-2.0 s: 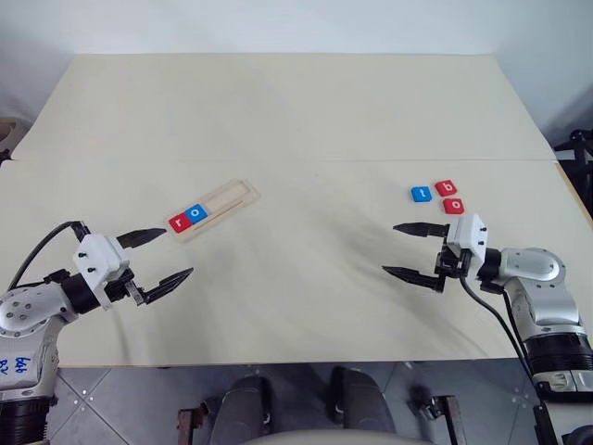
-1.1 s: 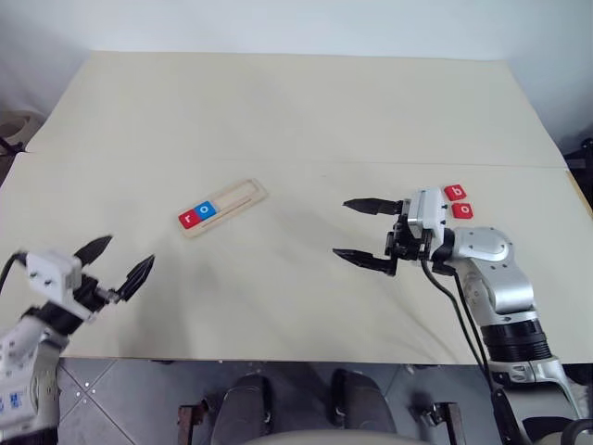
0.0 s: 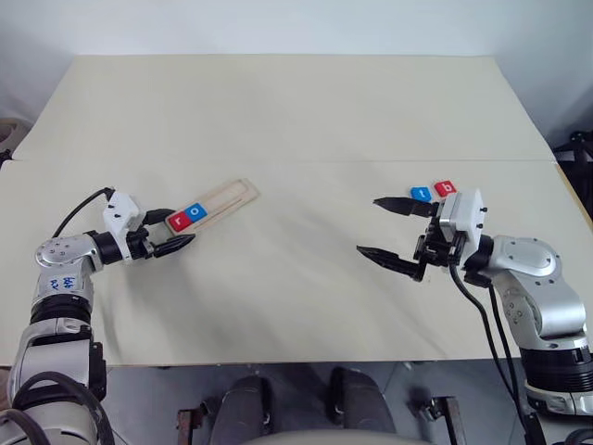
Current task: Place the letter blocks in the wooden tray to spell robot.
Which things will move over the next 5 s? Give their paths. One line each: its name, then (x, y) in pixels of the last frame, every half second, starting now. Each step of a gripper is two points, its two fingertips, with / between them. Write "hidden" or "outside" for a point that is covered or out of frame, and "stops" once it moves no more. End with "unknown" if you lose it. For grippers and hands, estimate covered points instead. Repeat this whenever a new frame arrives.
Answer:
wooden tray: (211, 210) (255, 222) (298, 237) (327, 248) (331, 248) (328, 248) (323, 248) (322, 248) (326, 248) stops
red letter r block: (180, 222) (222, 228) (263, 236) (292, 243) (296, 243) (293, 243) (288, 244) (286, 244) (290, 243) stops
blue letter o block: (196, 212) (240, 223) (282, 234) (310, 244) (314, 244) (311, 244) (306, 244) (305, 244) (309, 244) stops
red letter b block: (445, 188) (451, 190) (452, 191) (446, 188) (450, 190) (447, 188) (442, 186) (441, 184) (430, 200) (419, 231) (415, 249)
left gripper: (176, 211)/(196, 235) (217, 207)/(230, 238) (255, 202)/(262, 239) (267, 191)/(275, 233) (216, 230)/(233, 266) (217, 223)/(239, 260) (222, 217)/(246, 255) (224, 214)/(248, 251) (230, 210)/(252, 249) (241, 210)/(259, 250) (248, 216)/(263, 258)
right gripper: (373, 201)/(356, 247) (407, 224)/(383, 264) (445, 250)/(414, 281) (480, 258)/(441, 281) (480, 196)/(442, 201) (466, 191)/(432, 197) (455, 188)/(430, 193) (446, 186)/(425, 191) (435, 201)/(422, 206) (426, 227)/(412, 239) (422, 228)/(410, 258)

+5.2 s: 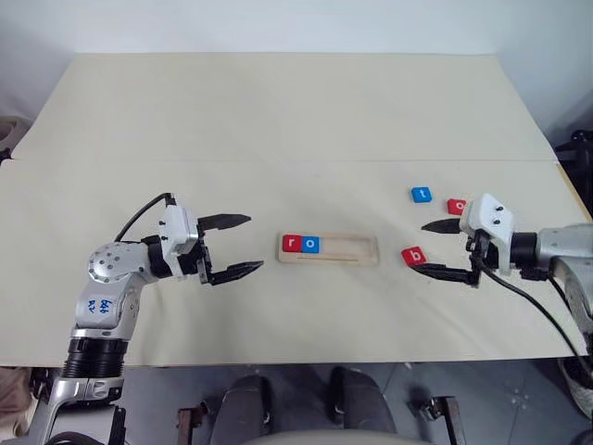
red letter b block: (413, 256) (404, 249) (377, 233) (342, 234) (332, 242) (330, 245) stops
red letter o block: (457, 207) (458, 207) hidden hidden (455, 205) hidden (455, 207) (459, 208) (459, 209) (452, 218) (444, 227)
left gripper: (251, 218)/(264, 261) (260, 232)/(270, 279) (256, 232)/(268, 277) (255, 231)/(268, 276) (254, 230)/(269, 275) (254, 225)/(269, 268) (254, 218)/(270, 258) stops
right gripper: (421, 228)/(410, 266) (407, 228)/(407, 262) (383, 223)/(382, 244) (357, 217)/(356, 244) (362, 215)/(358, 249) (414, 221)/(396, 253) (480, 230)/(442, 252) (479, 203)/(442, 212) (463, 200)/(432, 199) (457, 211)/(431, 211) (450, 223)/(430, 223)

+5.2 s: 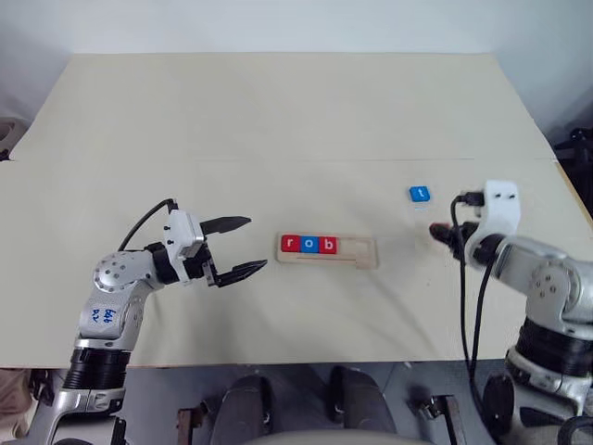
red letter o block: (441, 230) (429, 259) (428, 258) (428, 261) (374, 248) (349, 245) stops
blue letter t block: (419, 194) (419, 193) (417, 193) (418, 194) (421, 194) (420, 194) hidden (427, 197) (418, 194) (421, 194) (427, 215)
left gripper: (251, 220)/(268, 261) (256, 218)/(271, 259) (259, 230)/(271, 275) (262, 231)/(273, 277) (256, 232)/(269, 278) (251, 231)/(267, 275) (250, 228)/(266, 272) (251, 225)/(267, 268) (255, 220)/(272, 260) stops
right gripper: (448, 227)/(430, 228) (445, 244)/(410, 248) (439, 245)/(435, 284) (427, 252)/(425, 271) (374, 239)/(373, 259) (347, 229)/(348, 257) (365, 218)/(361, 253) (443, 227)/(416, 256) (470, 217)/(433, 236) (441, 199)/(416, 207) (433, 212)/(416, 215)

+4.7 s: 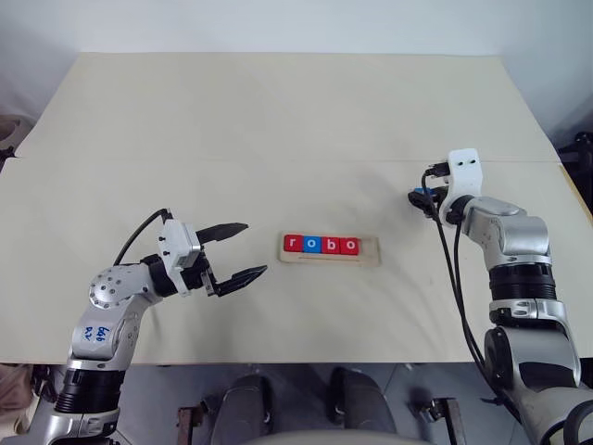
blue letter t block: (423, 195) (428, 227) (423, 250) (421, 251) (412, 248) (368, 240) (367, 242) (369, 244) stops
right gripper: (429, 192)/(409, 195) (436, 223)/(417, 227) (441, 232)/(404, 249) (423, 228)/(418, 265) (413, 239)/(413, 259) (370, 230)/(370, 251) (369, 232)/(369, 253) (370, 233)/(371, 255) (370, 226)/(371, 261) (386, 243)/(386, 246) (374, 246)/(374, 248)

